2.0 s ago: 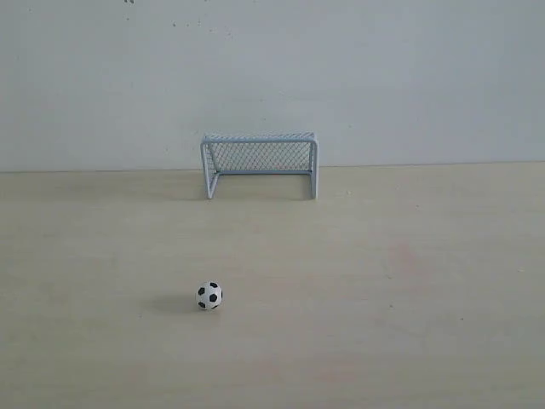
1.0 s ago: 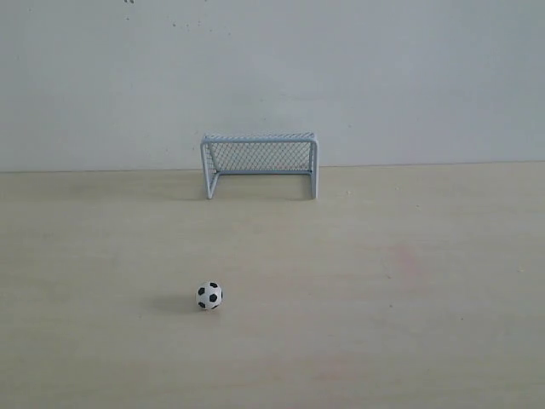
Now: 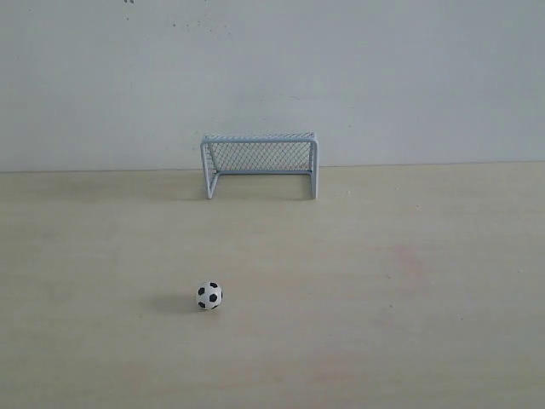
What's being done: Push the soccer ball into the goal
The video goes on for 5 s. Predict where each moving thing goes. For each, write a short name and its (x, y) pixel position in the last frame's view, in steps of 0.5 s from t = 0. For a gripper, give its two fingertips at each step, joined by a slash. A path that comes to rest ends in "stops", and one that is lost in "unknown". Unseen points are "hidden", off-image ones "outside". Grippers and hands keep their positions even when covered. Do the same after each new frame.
robot's left gripper: outside outside outside outside outside (81, 301)/(81, 305) (110, 307)/(108, 312) (145, 312)/(144, 316) (180, 319)/(178, 322) (196, 323)/(194, 327) (195, 329)/(193, 332)

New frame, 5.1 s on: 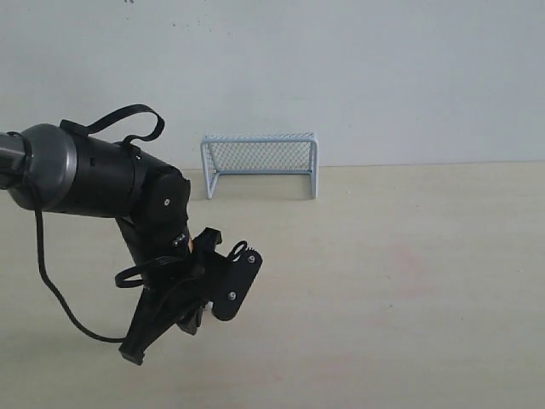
black and white soccer ball: (209, 296) (219, 281) (256, 228) (293, 175) (271, 190) (248, 205) (224, 223) (198, 243) (162, 267) (113, 299) (72, 326)
robot's left gripper: (194, 327)/(192, 330) (194, 323)/(192, 326) (230, 222)/(230, 225) (69, 84)/(72, 88) outside outside outside outside outside outside outside

